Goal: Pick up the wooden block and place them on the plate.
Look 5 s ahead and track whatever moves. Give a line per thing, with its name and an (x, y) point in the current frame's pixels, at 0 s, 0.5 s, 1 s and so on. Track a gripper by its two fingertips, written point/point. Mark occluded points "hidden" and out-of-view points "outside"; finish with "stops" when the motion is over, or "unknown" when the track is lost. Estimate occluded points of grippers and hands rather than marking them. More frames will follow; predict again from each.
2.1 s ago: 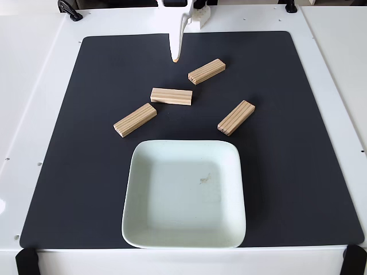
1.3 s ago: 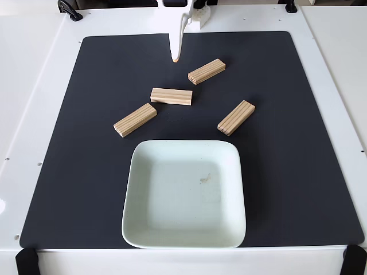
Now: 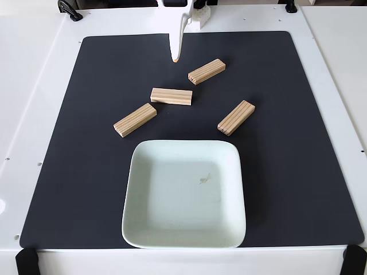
gripper: (176, 63)/(176, 63) (176, 63)/(176, 63) (185, 62)/(185, 62) (199, 54)/(199, 54) (217, 15)/(217, 15) (250, 13)/(250, 13) (250, 69)/(250, 69) (247, 92)/(283, 102) (235, 107)/(275, 121) (227, 110)/(264, 126) (228, 116)/(264, 131)

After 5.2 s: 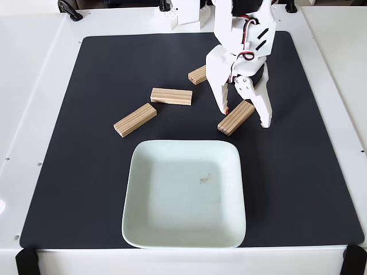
wooden block: (236, 118) (231, 116) (241, 108) (223, 137) (205, 166) (191, 191) (181, 193) (175, 206) (177, 221) (181, 214) (181, 214)
gripper: (229, 115)/(265, 131) (231, 117)/(239, 120) (238, 109)/(248, 112) (241, 90)/(250, 90) (208, 164)/(212, 167) (196, 193)/(197, 198) (185, 194)/(185, 198) (181, 194)/(180, 198) (180, 193)/(175, 212) (180, 194)/(176, 214) (192, 148)/(192, 148)

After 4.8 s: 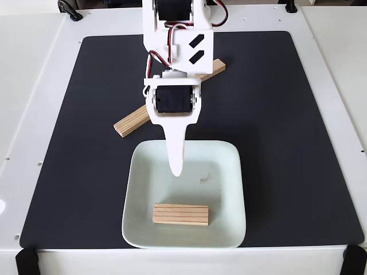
wooden block: hidden hidden (171, 96) (171, 96) (171, 96) (171, 96) (173, 99) (176, 104) (172, 135) (181, 166) (189, 175)
gripper: (180, 175)/(179, 178) (186, 99)/(186, 99) (183, 60)/(183, 60) (173, 69)/(173, 83) (170, 82)/(169, 102) (169, 87)/(167, 109) (169, 88)/(169, 95) (168, 93)/(167, 98) (166, 135)/(166, 139) (175, 169)/(175, 174) (187, 174)/(188, 178)

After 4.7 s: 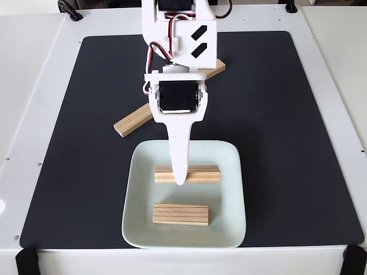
wooden block: (188, 174) (190, 176) (192, 182) (196, 203) (199, 224) (200, 229) stops
gripper: (180, 173)/(181, 178) (186, 173)/(187, 178) (187, 178)/(187, 183) (187, 179)/(187, 184) (187, 179)/(188, 193) (180, 169)/(180, 182) (162, 100)/(162, 100) (124, 84)/(124, 84) (123, 98)/(138, 112) (132, 112)/(155, 132) (134, 118)/(158, 138)

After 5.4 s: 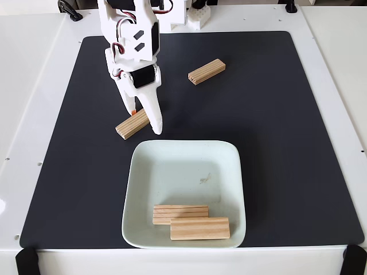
wooden block: (136, 122) (134, 121) (136, 110) (192, 101) (186, 143) (180, 181) (182, 188) (189, 209) stops
gripper: (132, 114)/(153, 134) (132, 115)/(137, 120) (131, 105)/(136, 109) (190, 99)/(194, 101) (195, 163)/(196, 167) (189, 178)/(189, 183) (188, 179)/(188, 186) (188, 180)/(191, 197) (190, 150)/(191, 152) (200, 86)/(200, 86) (210, 65)/(210, 65)

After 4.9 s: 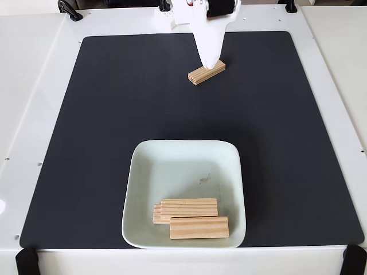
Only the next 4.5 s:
wooden block: (207, 72) (207, 72) (207, 72) (207, 72) (207, 72) (207, 70) (205, 63) (204, 56) (193, 97) (183, 130)
gripper: (209, 68)/(209, 68) (203, 63)/(203, 63) (189, 60)/(201, 66) (193, 56)/(211, 64) (196, 62)/(213, 71) (197, 70)/(213, 78) (198, 69)/(204, 73) (199, 57)/(205, 58) (207, 96)/(208, 98) (178, 130)/(178, 133)

